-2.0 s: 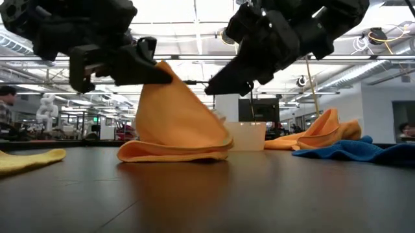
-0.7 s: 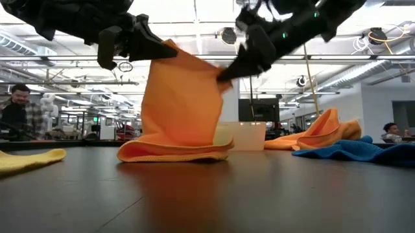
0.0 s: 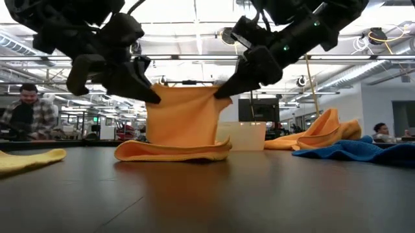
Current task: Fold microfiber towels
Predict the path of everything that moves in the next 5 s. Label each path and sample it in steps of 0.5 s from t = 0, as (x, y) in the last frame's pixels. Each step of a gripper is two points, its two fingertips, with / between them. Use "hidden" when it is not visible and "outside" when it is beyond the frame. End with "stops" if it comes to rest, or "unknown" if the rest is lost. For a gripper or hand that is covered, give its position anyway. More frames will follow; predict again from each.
orange microfiber towel with white tag: (179, 126) (182, 122) (175, 136) (170, 144) (170, 147) (175, 144) (184, 136) (187, 135) (188, 133) (193, 126) (204, 100)
robot's left gripper: (159, 104)/(158, 104) (148, 111)/(146, 112) (128, 120)/(125, 120) (158, 83)/(147, 83) (171, 121)/(167, 115) (178, 121)/(175, 109) (198, 94)/(191, 75) (212, 120)/(204, 106) (203, 109)/(201, 107) (206, 95)/(206, 95) (206, 61)/(206, 61)
robot's right gripper: (218, 97)/(218, 97) (223, 83)/(222, 84) (239, 89)/(228, 102) (229, 120)/(233, 128) (224, 148)/(229, 156) (222, 125)/(222, 126) (218, 102)/(218, 102) (217, 99)/(217, 99) (218, 102)/(218, 102) (225, 88)/(225, 93) (247, 83)/(247, 91)

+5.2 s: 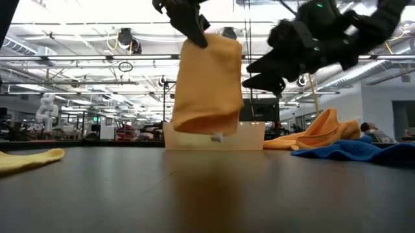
orange microfiber towel with white tag: (208, 87) (211, 74) (210, 76) (215, 78) (228, 84) (227, 104) (221, 115) (216, 123) (214, 128) (214, 136) (213, 137)
robot's left gripper: (205, 47)/(205, 47) (211, 39)/(211, 39) (209, 43)/(209, 43) (208, 50)/(208, 50) (210, 73)/(210, 73) (201, 95)/(201, 95) (193, 108)/(193, 108) (190, 115)/(194, 114) (187, 113)/(195, 111) (179, 83)/(185, 80) (186, 92)/(189, 91)
robot's right gripper: (247, 70)/(244, 83) (223, 75)/(221, 91) (225, 87)/(226, 100) (233, 85)/(233, 85) (248, 74)/(248, 74) (249, 93)/(249, 93) (242, 104)/(242, 104) (240, 121)/(240, 122) (237, 120)/(240, 120) (243, 94)/(246, 94) (227, 110)/(229, 110)

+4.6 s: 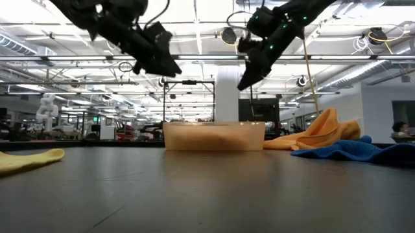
orange microfiber towel with white tag: (213, 137) (213, 137) (213, 137) (219, 138) (224, 138) stops
translucent plastic bin: (214, 136) (214, 136) (214, 136) (220, 136) (225, 136) stops
robot's left gripper: (177, 76)/(182, 73) (191, 102)/(194, 102) (187, 119)/(190, 119) (188, 118)/(192, 118) (187, 121)/(190, 121) (180, 76)/(182, 75) (104, 94)/(102, 90) (24, 66)/(16, 57) outside outside outside
robot's right gripper: (239, 87)/(241, 88) (225, 115)/(227, 114) (242, 128)/(243, 127) (233, 104)/(235, 104) (246, 134)/(248, 134) (244, 81)/(245, 82) (209, 62)/(208, 65) (143, 89)/(144, 101) (121, 89)/(125, 103) (111, 78)/(116, 94) (115, 87)/(119, 102)

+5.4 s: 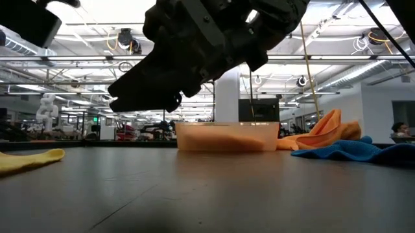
yellow microfiber towel: (26, 161) (26, 161) (26, 161) (31, 112) (37, 87) (42, 86) (54, 87) (126, 92) (196, 96) (197, 107) (197, 116)
robot's left gripper: outside outside outside (40, 10)/(40, 10) outside outside outside outside (187, 33)/(189, 24) (170, 17)/(172, 11) (176, 9)/(179, 3)
robot's right gripper: (119, 95)/(120, 109) (120, 99)/(122, 112) (103, 90)/(111, 102) (105, 90)/(112, 102) outside/(110, 18) (106, 7)/(112, 24) outside outside outside outside (183, 11)/(183, 11)

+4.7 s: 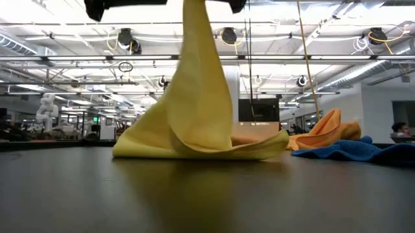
yellow microfiber towel: (197, 113) (196, 118) (196, 120) (193, 115) (190, 110) (188, 107) (188, 105) (188, 104) (199, 85) (133, 73) (123, 87)
robot's left gripper: outside (179, 11)/(183, 5) (182, 21)/(186, 17) (179, 23)/(183, 20) (184, 15)/(184, 15) outside outside outside outside outside outside
robot's right gripper: outside (182, 14)/(182, 14) (182, 18)/(182, 18) (183, 19)/(183, 19) (190, 35)/(191, 38) (216, 91)/(219, 96) (234, 116)/(236, 121) (235, 141)/(237, 143) (238, 40)/(238, 40) outside outside

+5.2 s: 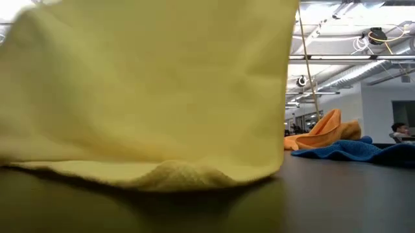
yellow microfiber towel: (150, 94) (171, 109) (182, 122) (172, 131) (161, 141) (152, 152) (150, 155) (159, 154) (163, 153) stops
robot's left gripper: outside (143, 49)/(143, 49) (134, 81)/(134, 81) (95, 96)/(95, 96) (64, 122)/(55, 122) (90, 69)/(69, 60) (77, 115)/(58, 110) (131, 99)/(119, 94) (165, 106)/(159, 100) (215, 119)/(215, 115) (232, 111)/(235, 103)
robot's right gripper: outside (286, 72)/(286, 72) (261, 62)/(261, 62) (247, 95)/(247, 95) (241, 101)/(239, 108) (245, 83)/(244, 94) (266, 141)/(268, 145) (265, 152)/(267, 157) (261, 134)/(263, 139) (261, 149)/(264, 153) (251, 126)/(251, 126)

